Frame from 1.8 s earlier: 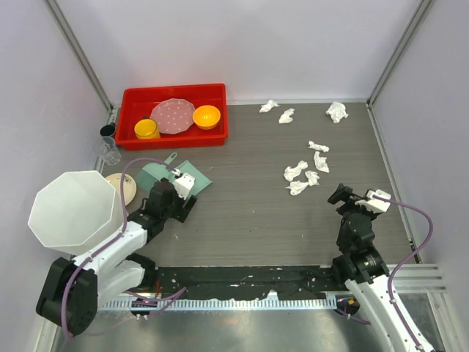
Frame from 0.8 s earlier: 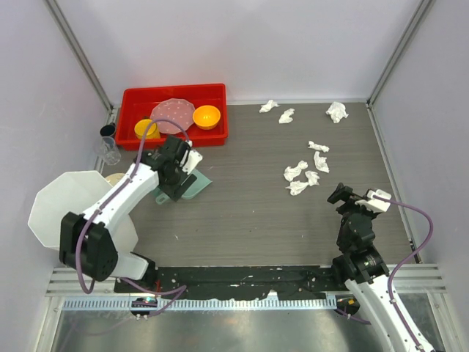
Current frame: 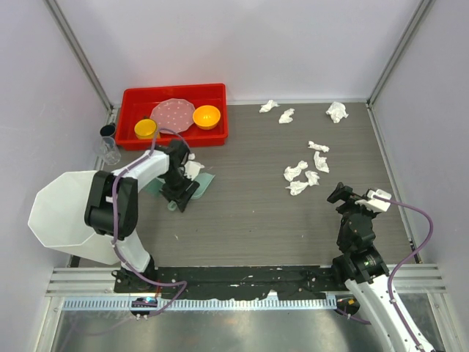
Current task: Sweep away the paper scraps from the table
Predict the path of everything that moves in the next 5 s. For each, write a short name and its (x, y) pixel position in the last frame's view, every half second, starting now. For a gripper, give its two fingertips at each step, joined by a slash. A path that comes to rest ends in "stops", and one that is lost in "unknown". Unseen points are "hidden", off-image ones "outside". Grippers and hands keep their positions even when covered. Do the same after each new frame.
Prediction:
green dustpan: (191, 186) (197, 186) stops
green hand brush: (155, 175) (155, 175) (155, 175) (155, 175) (155, 175) (156, 180) (154, 199) (153, 220) (154, 219) (153, 217) (151, 212)
robot's left gripper: (173, 203)/(184, 211) (195, 208)/(205, 217) (200, 192)/(210, 205) (164, 158)/(177, 164) (164, 175)/(171, 178) (168, 182)/(169, 182) (166, 213)/(166, 213) (161, 207)/(171, 216) (169, 199)/(177, 211) (171, 204)/(175, 210) (169, 205)/(170, 206)

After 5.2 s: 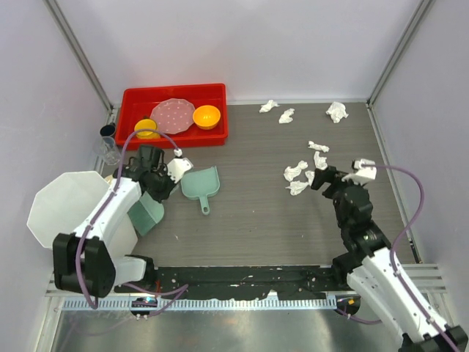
green dustpan: (200, 188) (200, 188) (200, 188) (200, 188) (200, 188) (200, 188) (200, 188) (212, 195) (234, 208) (254, 220) (254, 220)
green hand brush: (148, 209) (162, 205) (165, 204) (168, 203) (189, 196) (239, 181) (288, 166) (308, 161) (313, 162) (318, 162) (320, 163)
robot's left gripper: (166, 195)/(167, 197) (178, 186)/(180, 188) (182, 186)/(184, 188) (183, 184)/(184, 186) (174, 165)/(190, 180) (171, 181)/(195, 181) (189, 204)/(213, 206) (208, 209)/(211, 210) (235, 226)/(238, 230) (225, 221)/(234, 243) (188, 142)/(207, 167)
robot's right gripper: (317, 170)/(340, 176) (224, 153)/(241, 152) (189, 172)/(203, 169) (182, 177)/(183, 176) (203, 162)/(205, 161) (303, 129)/(305, 129) (311, 148)/(313, 148) (322, 150)/(324, 150) (325, 151)/(327, 151) (329, 152)/(331, 152) (331, 154)/(333, 154)

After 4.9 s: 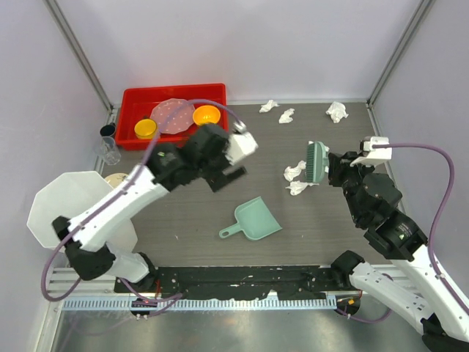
green hand brush: (320, 163) (315, 166) (313, 166) (315, 176) (305, 178) (299, 176) (297, 174) (299, 175) (301, 176) (305, 178) (308, 179)
white octagonal bin: (81, 217) (81, 217) (81, 217) (81, 217) (83, 218) (84, 218) (85, 218) (92, 213) (129, 178) (153, 162) (164, 157)
cream plate: (116, 190) (116, 190) (116, 190) (116, 190) (116, 190) (116, 190) (116, 190) (116, 190) hidden hidden (113, 178)
robot's left gripper: (208, 150)/(224, 177) (69, 151)/(105, 159) (72, 165)/(100, 183) (54, 119)/(73, 149) (73, 150)/(84, 181) (89, 157)/(89, 188) (102, 162)/(100, 181) (98, 173)/(98, 174) (114, 139)/(115, 140) (141, 127)/(142, 128) (139, 125)/(141, 127)
robot's right gripper: (331, 154)/(333, 154) (323, 155)/(325, 155) (324, 150)/(326, 150) (321, 166)/(323, 165) (306, 167)/(308, 166) (306, 157)/(308, 157) (307, 159)/(309, 158) (310, 160)/(312, 160) (311, 162)/(313, 161) (318, 163)/(320, 163) (321, 166)/(323, 166)

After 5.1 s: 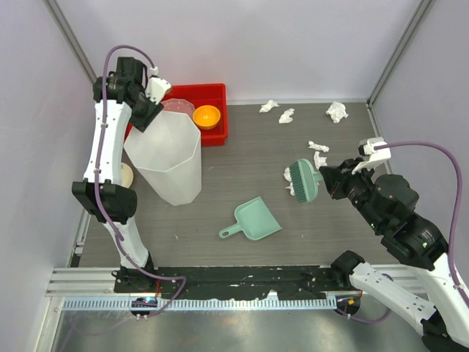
green dustpan: (254, 220) (254, 220) (254, 220) (254, 220) (254, 220) (254, 220) (254, 216) (253, 209) (252, 207) (256, 196) (254, 186)
green hand brush: (309, 180) (306, 181) (314, 175) (323, 165) (328, 145) (328, 131) (310, 165) (309, 170) (308, 168) (299, 163) (282, 169)
crumpled white paper scrap: (295, 171) (295, 171) (295, 171) (295, 171) (295, 171) (295, 171) (294, 172) (293, 172) (293, 172) (288, 169) (269, 175)
crumpled white paper scrap: (297, 188) (297, 188) (297, 188) (297, 188) (297, 188) (297, 188) (297, 188) (296, 188) (295, 188) (294, 189) (284, 192)
robot's left gripper: (134, 122)/(145, 130) (117, 90)/(144, 105) (228, 186)/(232, 213) (228, 215)/(234, 242) (220, 218)/(229, 242) (222, 228)/(225, 235) (223, 223)/(226, 229) (227, 209)/(233, 226) (222, 215)/(226, 222) (229, 206)/(232, 210) (225, 194)/(228, 199)
robot's right gripper: (321, 167)/(323, 167) (315, 166)/(317, 166) (318, 161)/(320, 160) (331, 148)/(333, 148) (335, 129)/(337, 128) (324, 116)/(326, 115) (309, 150)/(311, 149) (308, 153)/(310, 152) (309, 151)/(311, 151) (298, 148)/(300, 147) (277, 159)/(278, 158)

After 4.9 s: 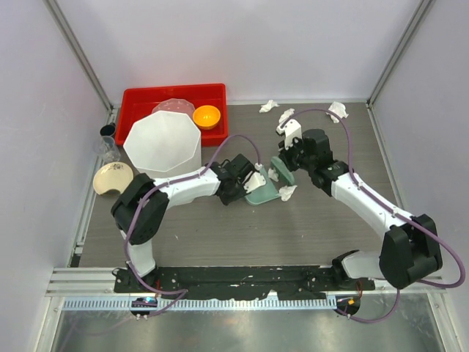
green dustpan: (254, 186) (254, 184) (247, 193) (251, 193) (261, 178) (263, 143) (223, 108) (153, 104) (136, 111) (126, 102) (117, 46)
green hand brush: (284, 169) (274, 169) (304, 172) (281, 187) (291, 160) (326, 126) (337, 139) (319, 153) (314, 157) (311, 158) hidden
crumpled white paper scrap: (273, 174) (258, 178) (249, 193) (250, 194) (259, 183) (259, 152) (220, 120) (158, 114) (148, 114) (153, 122) hidden
crumpled white paper scrap: (287, 192) (276, 190) (278, 191) (264, 196) (269, 180) (270, 146) (233, 110) (170, 106) (169, 127) (175, 147) hidden
robot's left gripper: (226, 195)/(228, 200) (224, 192)/(226, 197) (219, 197)/(220, 203) (221, 198)/(223, 204) (230, 191)/(232, 196) (233, 159)/(236, 165) (190, 129)/(196, 134) (115, 140)/(122, 145) (90, 132)/(94, 140) (94, 123)/(93, 130) (77, 70)/(84, 78)
robot's right gripper: (281, 156)/(283, 155) (277, 156)/(278, 155) (306, 155)/(308, 155) (284, 170)/(285, 169) (295, 148)/(296, 148) (355, 109)/(357, 108) (344, 127)/(347, 126) (327, 139)/(329, 138) (321, 145)/(323, 145) (318, 144)/(320, 143) (323, 149)/(325, 148)

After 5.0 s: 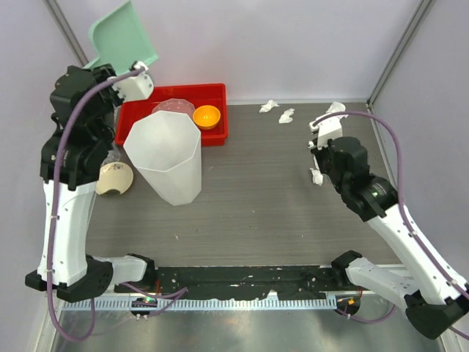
green dustpan: (117, 45) (199, 86) (239, 150) (250, 212) (249, 211) (249, 193) (255, 187) (258, 189) (267, 164) (214, 110) (152, 105)
green hand brush: hidden hidden (315, 176) (304, 175) (293, 162) (287, 169) (281, 172) (308, 155) (330, 166) (329, 173) (327, 176)
crumpled white paper scrap: (317, 177) (317, 177) (306, 180) (281, 197) (281, 197) (279, 197) (268, 194) (271, 196) (278, 175) (224, 126) (149, 112)
crumpled white paper scrap: (321, 162) hidden (304, 166) (280, 177) (279, 177) (276, 180) (262, 185) (262, 188) (265, 169) (214, 127) (143, 114)
robot's left gripper: (77, 70)/(83, 78) (165, 116)/(171, 122) (203, 167)/(206, 174) (218, 213)/(219, 220) (220, 213)/(222, 219) (220, 202)/(223, 206) (228, 196)/(230, 201) (229, 199)/(231, 204) (239, 180)/(241, 185) (202, 132)/(207, 138) (96, 139)/(103, 145)
robot's right gripper: (323, 149)/(325, 148) (322, 157)/(323, 156) (308, 163)/(309, 162) (304, 165)/(306, 164) (292, 147)/(293, 146) (286, 157)/(287, 156) (282, 161)/(284, 160) (314, 138)/(316, 137) (333, 147)/(335, 147) (331, 156)/(334, 155) (327, 161)/(329, 160)

